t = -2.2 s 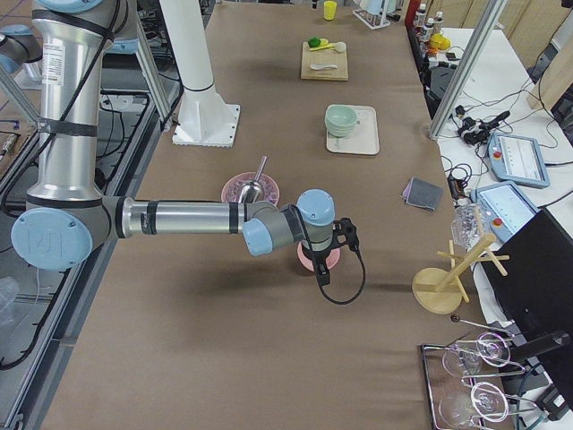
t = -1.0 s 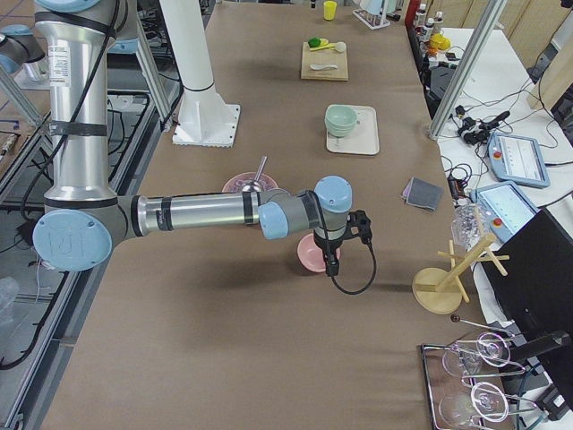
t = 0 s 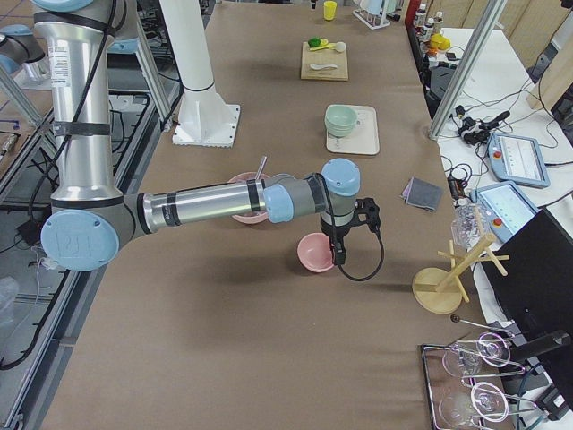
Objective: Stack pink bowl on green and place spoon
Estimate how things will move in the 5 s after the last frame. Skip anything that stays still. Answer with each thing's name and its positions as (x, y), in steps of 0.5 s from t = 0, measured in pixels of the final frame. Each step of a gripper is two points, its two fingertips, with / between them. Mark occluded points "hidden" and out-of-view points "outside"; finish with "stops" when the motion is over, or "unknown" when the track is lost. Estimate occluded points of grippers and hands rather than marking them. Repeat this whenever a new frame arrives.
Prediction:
small pink bowl: (318, 253) (318, 253) (318, 253) (318, 253) (318, 253) (318, 252) (322, 249) (325, 245) (333, 209) (344, 151) (350, 117)
robot's left gripper: (313, 1)/(311, 9) (313, 2)/(311, 10) (313, 3)/(311, 11) (313, 4)/(311, 11) (313, 3)/(311, 11) (313, 3)/(311, 11) (314, 3)/(312, 11) (314, 3)/(312, 11) (319, 7)/(319, 13) (328, 22)/(329, 29) (331, 32)/(333, 39)
robot's right gripper: (330, 234)/(336, 262) (328, 232)/(334, 260) (326, 233)/(331, 260) (323, 238)/(327, 264) (330, 249)/(334, 274) (329, 254)/(332, 275) (325, 261)/(327, 278) (323, 270)/(323, 271) (346, 223)/(346, 225) (349, 149)/(349, 150) (340, 118)/(340, 119)

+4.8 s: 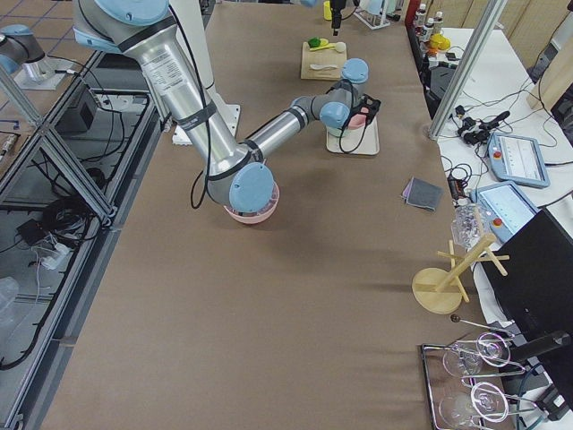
robot's left gripper: (331, 30)/(333, 37) (331, 34)/(333, 41) (328, 41)/(331, 48) (324, 51)/(327, 60) (324, 59)/(326, 65) (324, 65)/(324, 67) (324, 65)/(325, 68) (324, 64)/(325, 68) stops
robot's right gripper: (344, 124)/(343, 125) (338, 117)/(338, 118) (337, 118)/(337, 118) (336, 118)/(335, 119) (341, 107)/(333, 123) (344, 106)/(335, 123) (344, 106)/(335, 123) (344, 106)/(335, 123) (343, 107)/(333, 124) (343, 109)/(333, 126) (352, 124)/(342, 143)

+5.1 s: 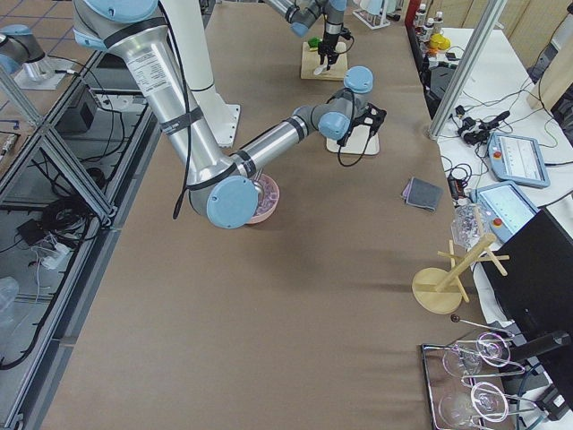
white spoon: (322, 68) (322, 68) (322, 68) (324, 70) (332, 77) (341, 84) (345, 94) (347, 106) (347, 111) stops
robot's left gripper: (319, 65)/(325, 70) (318, 67)/(323, 72) (318, 69)/(322, 72) (319, 70)/(322, 73) (327, 75)/(329, 77) (339, 86)/(341, 88) (341, 103)/(344, 105) (342, 107)/(348, 110) (331, 78)/(336, 82) (314, 45)/(313, 50) (310, 20)/(306, 27)
robot's right gripper: (354, 125)/(343, 145) (357, 128)/(347, 147) (358, 127)/(347, 147) (360, 126)/(349, 146) (366, 141)/(355, 163) (355, 192)/(350, 218) (347, 208)/(343, 234) (345, 209)/(341, 236) (345, 213)/(341, 240) (340, 227)/(339, 256) (328, 251)/(330, 279)

